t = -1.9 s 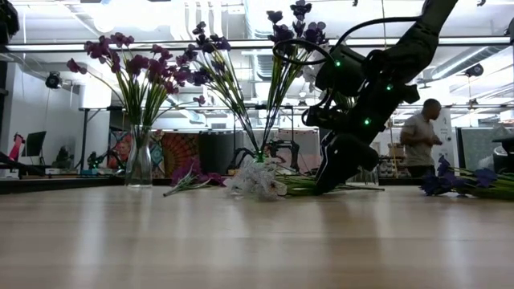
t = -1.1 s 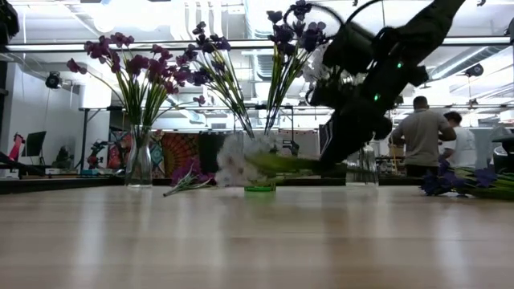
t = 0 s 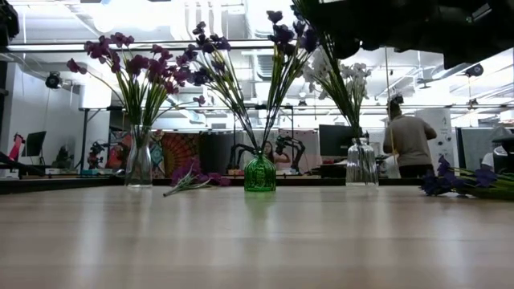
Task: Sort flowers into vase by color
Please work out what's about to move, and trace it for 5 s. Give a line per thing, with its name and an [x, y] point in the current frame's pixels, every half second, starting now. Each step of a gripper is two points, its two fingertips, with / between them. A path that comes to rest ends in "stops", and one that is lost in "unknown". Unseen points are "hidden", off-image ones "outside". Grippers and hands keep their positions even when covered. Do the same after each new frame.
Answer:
white flower bunch: [309, 6] [349, 16] [371, 16] [374, 17] [368, 25] [356, 35] [354, 40] [348, 50] [343, 54] [337, 62] [334, 65]
robot's right gripper: [307, 11]/[307, 11] outside outside [372, 19]/[373, 20] [365, 42]/[366, 42] [353, 43]/[354, 43] [355, 52]/[355, 52] [348, 58]/[348, 59] [342, 62]/[342, 62] [338, 69]/[339, 69] [336, 74]/[337, 74]

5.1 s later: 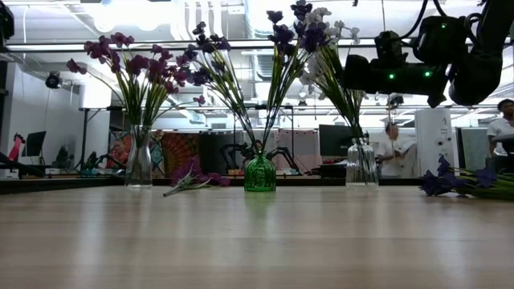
white flower bunch: [334, 65] [334, 65] [335, 65] [335, 69] [336, 77] [338, 84] [339, 91] stops
robot's right gripper: [336, 74]/[337, 74] [336, 75]/[337, 75] [336, 75]/[337, 75] [337, 75]/[340, 76] [333, 77]/[341, 79] [334, 81]/[346, 84] [339, 81]/[352, 86] [347, 97]/[361, 102] [338, 88]/[348, 100] [316, 13]/[324, 24] [317, 11]/[327, 12]

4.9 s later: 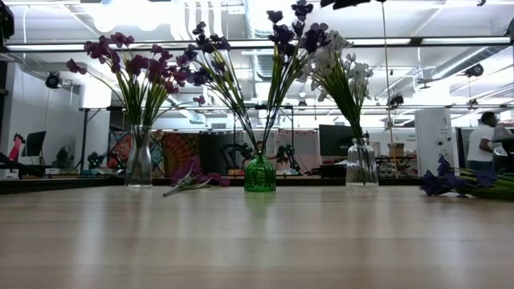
robot's left gripper: outside outside outside outside [169, 54]/[178, 27] [157, 151]/[179, 143] [151, 185]/[175, 185] [150, 192]/[174, 194] [155, 197]/[165, 197] [160, 197]/[160, 197] [154, 193]/[154, 193]
robot's right gripper: [322, 5]/[332, 8] [325, 51]/[331, 49] [332, 38]/[337, 37] [334, 11]/[339, 12] [330, 3]/[334, 4] [327, 2]/[330, 3] outside outside outside outside outside

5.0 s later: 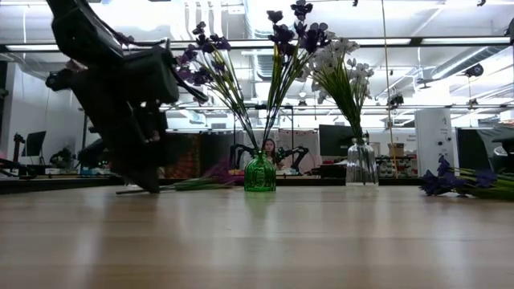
magenta flower bunch: [198, 180] [197, 172] [177, 147] hidden hidden hidden hidden hidden hidden hidden [187, 6]
robot's left gripper: [154, 193]/[154, 193] [136, 168]/[136, 168] [78, 130]/[78, 130] outside outside outside outside outside outside outside outside

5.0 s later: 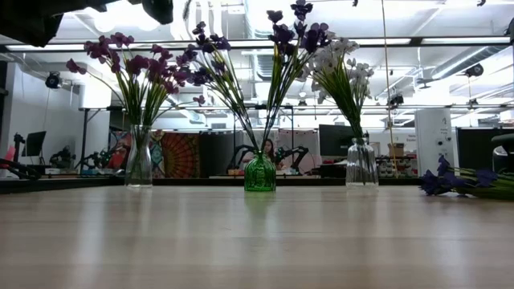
magenta flower bunch: [187, 6] [215, 12] [243, 17] [260, 20] [260, 20] [247, 18] [215, 12] [183, 6] [170, 11] [157, 16] [147, 23]
robot's left gripper: outside outside outside outside outside outside outside outside outside [140, 11]/[140, 10] [152, 29]/[152, 29]
robot's right gripper: outside outside outside outside outside outside outside outside [336, 8]/[339, 20] [352, 22]/[355, 33] [348, 22]/[352, 33]

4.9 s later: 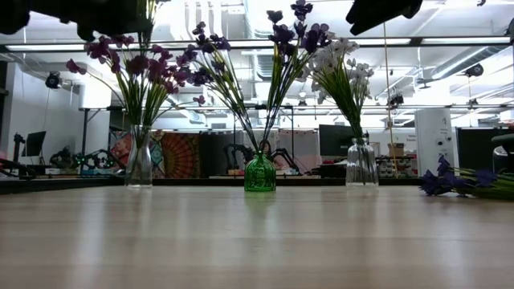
magenta flower bunch: [146, 20] [152, 34] [155, 43] [155, 47] [155, 53] [155, 53] [155, 53] [149, 63] [143, 79] [142, 87] [142, 88]
robot's left gripper: [149, 26]/[150, 26] [159, 39]/[159, 39] [158, 35]/[158, 36] [159, 43]/[159, 43] [157, 51]/[158, 51] [157, 51]/[158, 51] [157, 51]/[159, 52] [152, 52]/[158, 53] [147, 54]/[158, 56] [141, 64]/[157, 68] [133, 71]/[151, 75]
robot's right gripper: [349, 22]/[353, 33] [340, 13]/[344, 24] stops

